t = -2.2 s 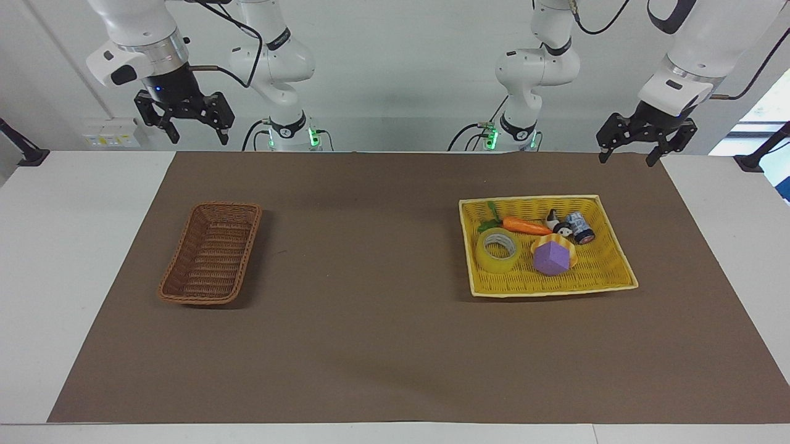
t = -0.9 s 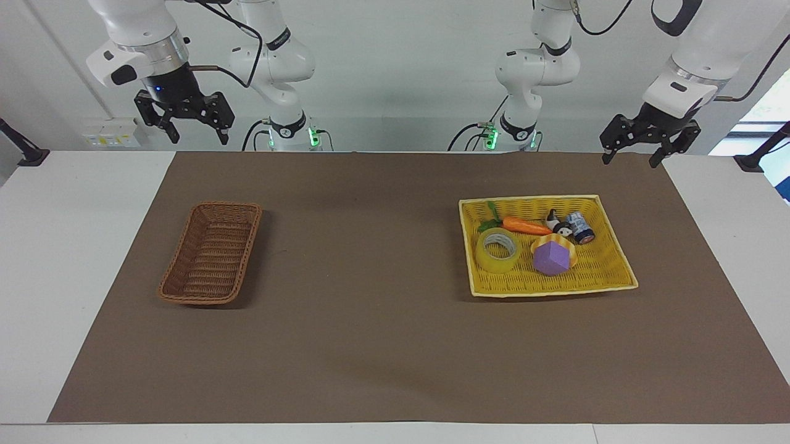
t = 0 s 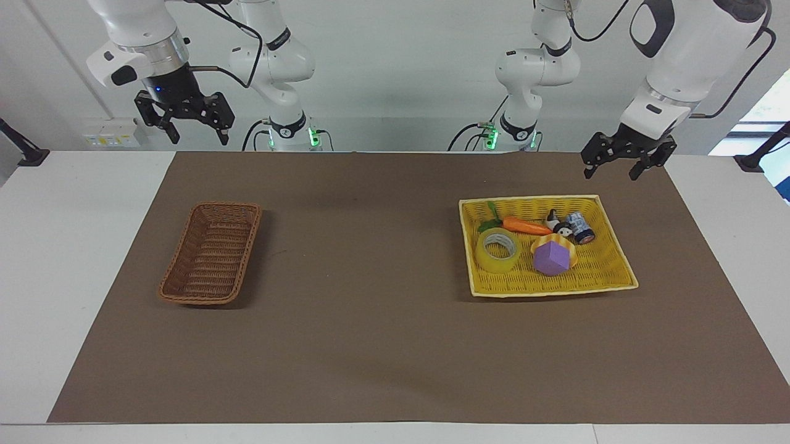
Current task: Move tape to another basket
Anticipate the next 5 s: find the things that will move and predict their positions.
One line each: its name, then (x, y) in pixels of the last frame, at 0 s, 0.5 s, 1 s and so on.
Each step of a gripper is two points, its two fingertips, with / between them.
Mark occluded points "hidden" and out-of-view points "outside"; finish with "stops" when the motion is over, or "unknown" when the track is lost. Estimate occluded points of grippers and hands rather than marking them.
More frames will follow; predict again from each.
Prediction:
yellow tape roll: (497, 250) (497, 250) (497, 250) (497, 250) (497, 249) (505, 246) (517, 227) (498, 205) (468, 187) (443, 167) (423, 150)
robot's left gripper: (590, 175)/(632, 176) (540, 211)/(577, 209) (505, 246)/(535, 237) (502, 246)/(521, 240) (506, 248)/(513, 246) (514, 245)/(521, 243) (535, 226)/(543, 223) (509, 205)/(516, 205) (475, 188)/(482, 189) (452, 171)/(459, 173) (430, 154)/(437, 157)
robot's right gripper: (179, 140)/(224, 142) (179, 140)/(224, 142) (179, 140)/(224, 142) (179, 141)/(224, 142) (179, 140)/(224, 142) (181, 140)/(226, 141) (230, 136)/(271, 129) (296, 140)/(335, 130) (342, 140)/(377, 131) (371, 140)/(402, 135) (386, 141)/(414, 140)

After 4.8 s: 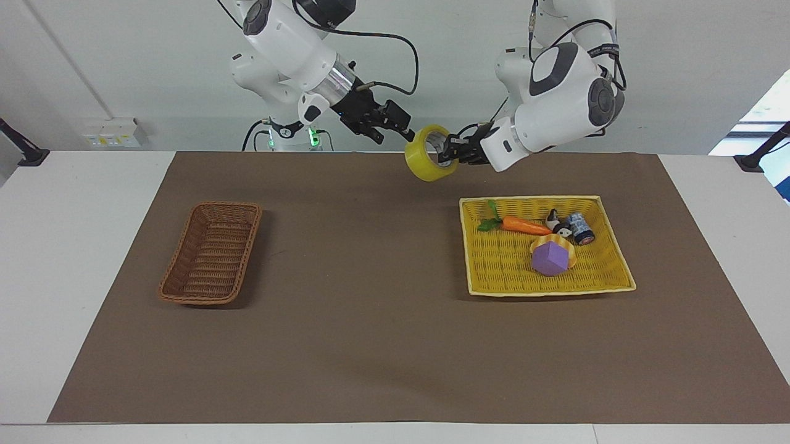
yellow tape roll: (432, 153) (406, 143) (405, 140) (404, 140) (379, 143) (310, 147) (239, 160) (209, 206) (209, 229) (215, 239) (218, 248)
robot's left gripper: (442, 160)/(449, 162) (418, 150)/(424, 153) (414, 147)/(422, 150) (431, 135)/(457, 148) (500, 159)/(531, 164) (567, 171)/(603, 168) (608, 171)/(647, 168) (614, 169)/(653, 167) (612, 169)/(651, 167) (613, 169)/(652, 167) (619, 167)/(658, 164)
robot's right gripper: (383, 141)/(412, 138) (387, 141)/(415, 139) (398, 143)/(410, 142) (402, 143)/(402, 143) (379, 148)/(379, 148) (308, 153)/(308, 153) (236, 164)/(236, 164) (204, 211)/(204, 211) (208, 239)/(208, 239) (214, 244)/(214, 244) (206, 255)/(225, 238)

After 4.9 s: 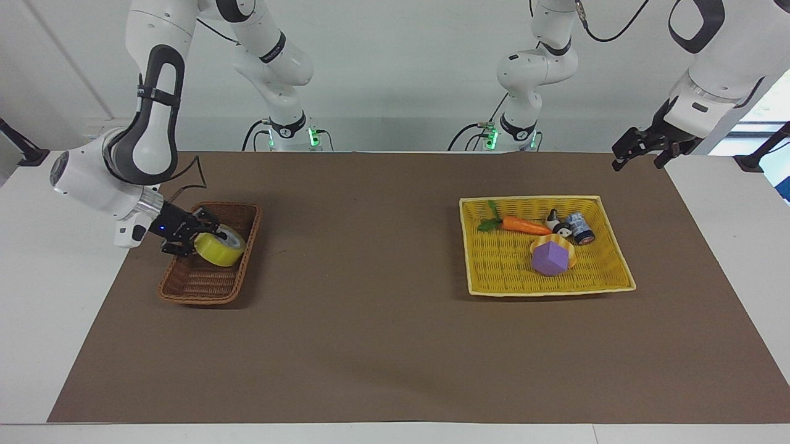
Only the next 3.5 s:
robot's right gripper: (210, 253)/(225, 239) (180, 271)/(212, 249) (150, 274)/(192, 257) (195, 246)/(237, 243) (188, 179)/(231, 181) (172, 137)/(218, 138) stops

